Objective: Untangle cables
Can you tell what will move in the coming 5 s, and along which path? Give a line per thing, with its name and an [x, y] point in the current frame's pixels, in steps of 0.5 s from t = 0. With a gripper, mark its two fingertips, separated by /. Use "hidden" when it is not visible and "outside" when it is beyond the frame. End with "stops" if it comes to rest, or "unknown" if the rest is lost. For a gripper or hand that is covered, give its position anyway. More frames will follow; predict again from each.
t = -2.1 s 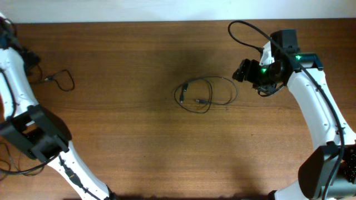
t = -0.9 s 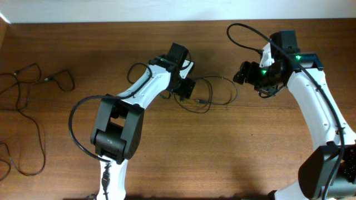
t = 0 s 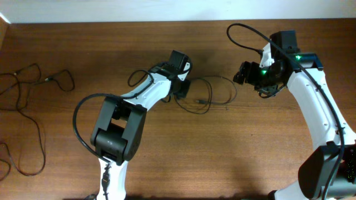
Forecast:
short black cable: [204, 95] [177, 66] [97, 59] [46, 90] stops
robot's left gripper: [178, 88]/[182, 90] [162, 66]/[162, 66] outside [33, 36]/[60, 26] [43, 30]/[73, 20] [65, 43]/[91, 32] stops
robot's right gripper: [235, 79]/[254, 88] [235, 80]/[255, 88] [235, 81]/[255, 89] [235, 83]/[255, 91] [235, 83]/[255, 90] [247, 76]/[271, 79] [268, 82]/[303, 84] [270, 81]/[305, 83] [278, 64]/[317, 61] [263, 105]/[296, 103] [256, 120]/[285, 117]

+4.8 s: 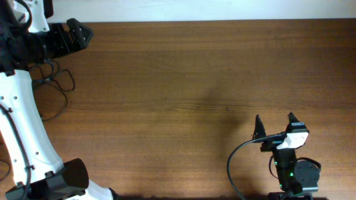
robot's left gripper: [66, 43]/[92, 32] [66, 43]/[92, 32] [66, 43]/[92, 32] [65, 43]/[92, 33] [68, 64]/[102, 65] [93, 115]/[125, 120] [99, 122]/[129, 126] stops
robot's right gripper: [259, 116]/[289, 114] [253, 122]/[282, 119] stops

